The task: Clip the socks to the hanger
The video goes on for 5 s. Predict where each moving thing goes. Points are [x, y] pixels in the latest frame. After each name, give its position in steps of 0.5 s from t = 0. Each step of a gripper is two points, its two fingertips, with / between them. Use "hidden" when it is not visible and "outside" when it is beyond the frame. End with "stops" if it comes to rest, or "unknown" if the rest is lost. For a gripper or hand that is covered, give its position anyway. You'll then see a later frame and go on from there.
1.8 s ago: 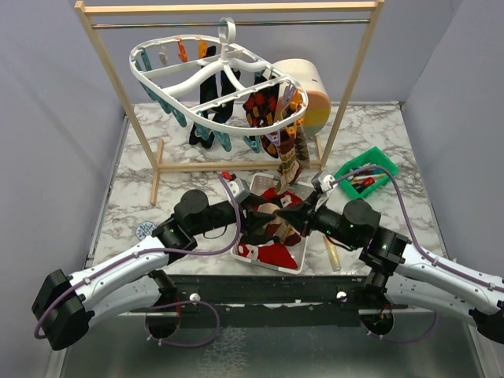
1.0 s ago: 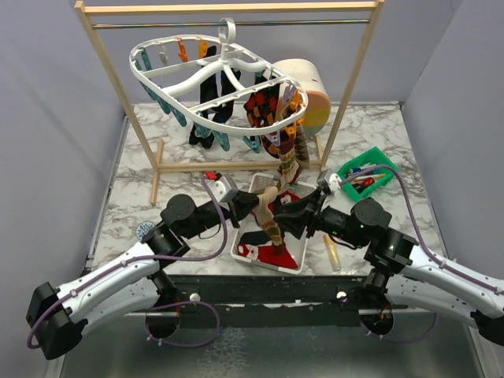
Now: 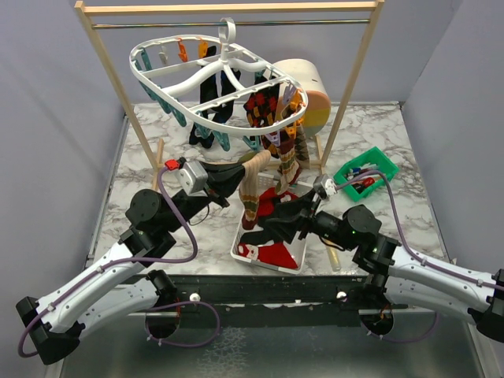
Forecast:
striped tan sock with maroon cuff: [251, 184] [251, 184] [252, 186] [254, 188] [274, 206] [281, 237] [263, 218] [274, 216] stops
robot's left gripper: [251, 162]/[251, 162] [251, 162]/[251, 162] [251, 161]/[251, 161] [251, 161]/[251, 161] [241, 169]/[258, 188] [220, 174]/[245, 197] [232, 190]/[249, 222] [250, 195]/[259, 219] [254, 199]/[259, 216] [259, 205]/[261, 214] [263, 210]/[263, 210]
robot's right gripper: [266, 221]/[275, 206] [259, 218]/[267, 205] [254, 218]/[262, 207] [256, 212]/[257, 212] [277, 223]/[277, 223] [280, 231]/[280, 231] [272, 202]/[272, 202] stops

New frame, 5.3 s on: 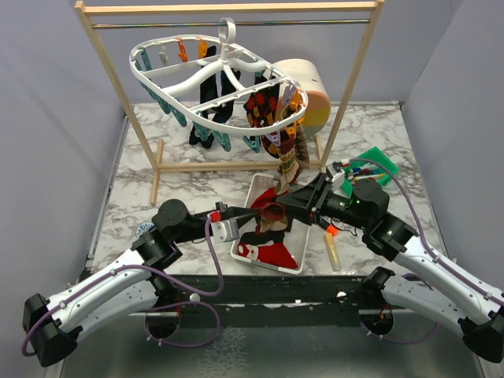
striped tan sock with maroon cuff: [272, 217] [269, 215] [264, 206] [250, 190] [263, 204] [264, 228] [268, 227] [268, 227] [269, 227] [271, 224] [279, 223]
robot's left gripper: [264, 211]/[264, 211] [257, 209]/[257, 209] [253, 197]/[253, 197] [252, 174]/[252, 174] [261, 200]/[261, 200] [263, 222]/[263, 222] [267, 223]/[267, 223] [268, 222]/[268, 222] [268, 223]/[268, 223] [267, 220]/[268, 221] [263, 202]/[268, 223]
robot's right gripper: [278, 198]/[280, 207] [303, 187]/[313, 190] [305, 172]/[321, 167] [303, 157]/[320, 144] [285, 192]/[293, 178] [287, 212]/[290, 196] [279, 209]/[281, 194] [275, 209]/[277, 194] [271, 212]/[272, 198] [274, 207]/[274, 207] [285, 205]/[285, 205]

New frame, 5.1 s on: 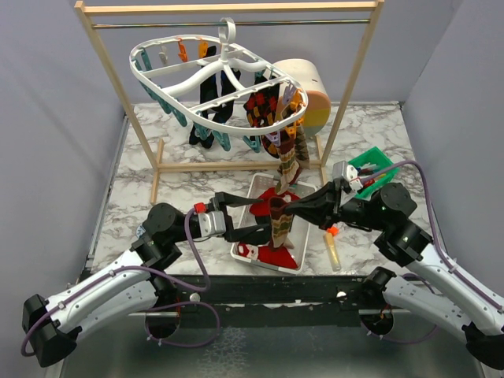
striped tan sock with maroon cuff: [280, 224] [280, 225] [281, 225] [281, 224] [275, 219] [268, 213] [269, 220] [269, 220] [268, 220] [266, 220] [281, 218]
robot's left gripper: [264, 201]/[268, 223] [269, 198]/[273, 218] [272, 198]/[276, 216] [274, 201]/[276, 210] [274, 205]/[274, 205] [274, 195]/[274, 195] [272, 206]/[272, 206] [272, 205]/[272, 205] [272, 204]/[272, 204] [271, 200]/[272, 205] [267, 186]/[273, 211]
robot's right gripper: [286, 205]/[286, 205] [287, 206]/[287, 206] [287, 207]/[287, 207] [287, 207]/[287, 207] [288, 211]/[289, 203] [291, 192]/[299, 172] [280, 199]/[287, 187] [280, 201]/[285, 193] [278, 204]/[282, 198] [280, 201]/[280, 201] [288, 191]/[288, 191]

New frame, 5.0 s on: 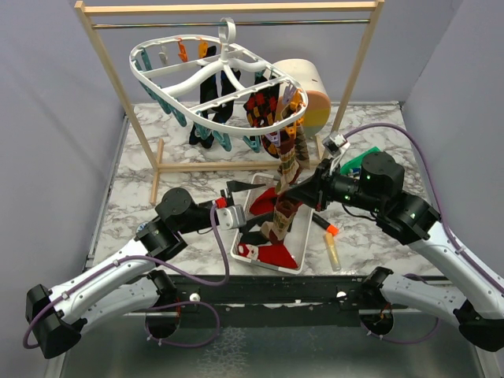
striped tan sock with maroon cuff: [281, 218] [281, 215] [281, 214] [281, 214] [281, 214] [279, 213] [274, 213] [266, 203] [260, 195] [259, 199] [258, 201]
robot's left gripper: [267, 186]/[273, 211] [272, 194]/[276, 206] [276, 189]/[281, 204] [277, 189]/[282, 204] [277, 186]/[282, 199] [280, 192]/[280, 193] [275, 192]/[275, 192] [264, 181]/[264, 181] [258, 176]/[258, 176] [258, 180]/[258, 180] [257, 182]/[257, 182]
robot's right gripper: [288, 191]/[288, 191] [288, 185]/[288, 185] [288, 185]/[288, 185] [288, 185]/[288, 185] [288, 184]/[288, 184] [288, 184]/[288, 184] [289, 182]/[298, 174] [296, 157]/[311, 145] [284, 145]/[302, 133] [269, 155]/[292, 143] [262, 148]/[287, 137]

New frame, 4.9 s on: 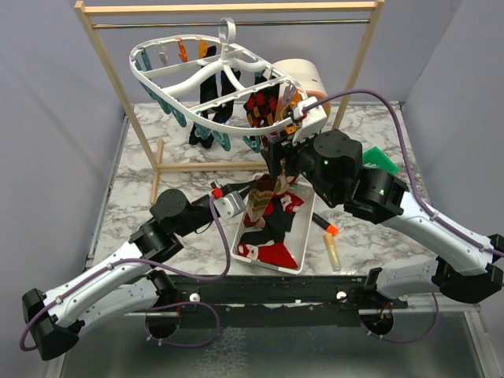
striped tan sock with maroon cuff: [258, 201] [258, 202] [258, 202] [258, 202] [258, 202] [257, 202] [257, 201] [255, 197] [254, 191] [252, 187] [249, 184]
robot's left gripper: [258, 182]/[258, 182] [256, 183]/[256, 183] [256, 183]/[256, 183] [256, 183]/[256, 183] [255, 183]/[255, 183] [255, 183]/[255, 183] [255, 183]/[255, 183] [252, 176]/[252, 176] [249, 170]/[249, 170] [248, 167]/[248, 167] [245, 163]/[245, 163]
robot's right gripper: [263, 150]/[287, 138] [260, 141]/[286, 131] [260, 137]/[286, 128] [261, 136]/[282, 129] [261, 136]/[279, 130] [264, 135]/[276, 131] [265, 135]/[275, 132] [266, 134]/[276, 131] [262, 135]/[271, 133] stops

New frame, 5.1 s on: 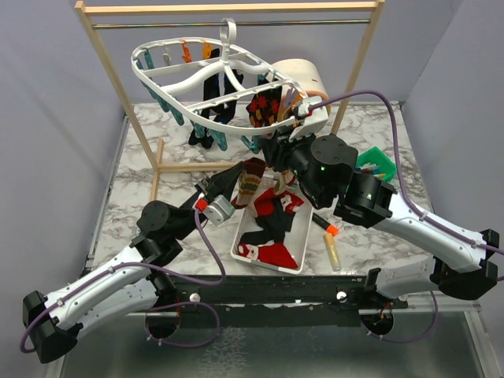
robot's left gripper: [245, 163]/[245, 163] [242, 158]/[242, 158] [242, 156]/[242, 156] [243, 156]/[243, 156] [242, 154]/[242, 154] [244, 154]/[244, 154] [244, 154]/[244, 154] [245, 152]/[245, 152] [246, 151]/[246, 151] stops

